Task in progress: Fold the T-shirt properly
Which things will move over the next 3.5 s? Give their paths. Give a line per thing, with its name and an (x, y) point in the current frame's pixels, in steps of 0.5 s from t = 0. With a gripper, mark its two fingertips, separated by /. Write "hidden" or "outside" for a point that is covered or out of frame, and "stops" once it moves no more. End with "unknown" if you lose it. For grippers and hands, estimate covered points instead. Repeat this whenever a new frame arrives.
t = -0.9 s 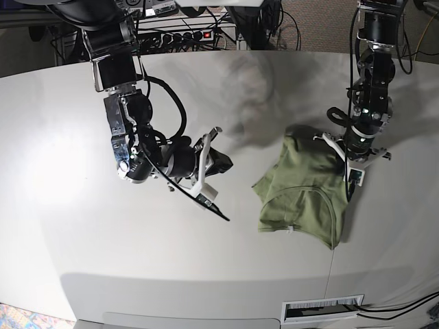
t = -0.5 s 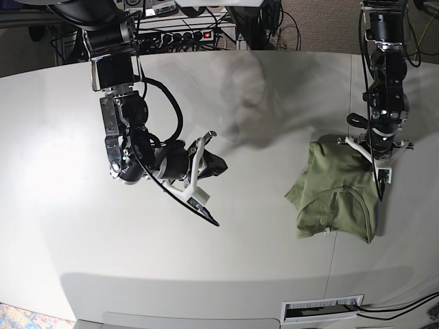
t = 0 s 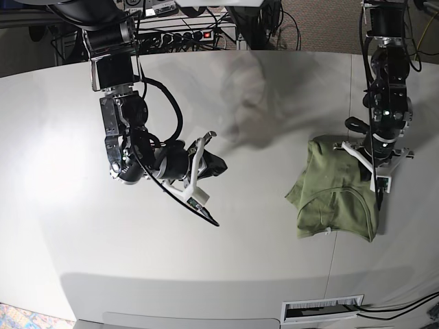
robot's left gripper: (364, 182)/(363, 182) (359, 158)/(358, 158) (373, 103)/(372, 103) (361, 53)/(360, 52) (348, 6)/(347, 6) outside outside outside
robot's right gripper: (219, 160)/(218, 160) (203, 158)/(203, 158) (170, 120)/(170, 121) (135, 85)/(135, 85) (119, 27)/(118, 27) outside outside outside

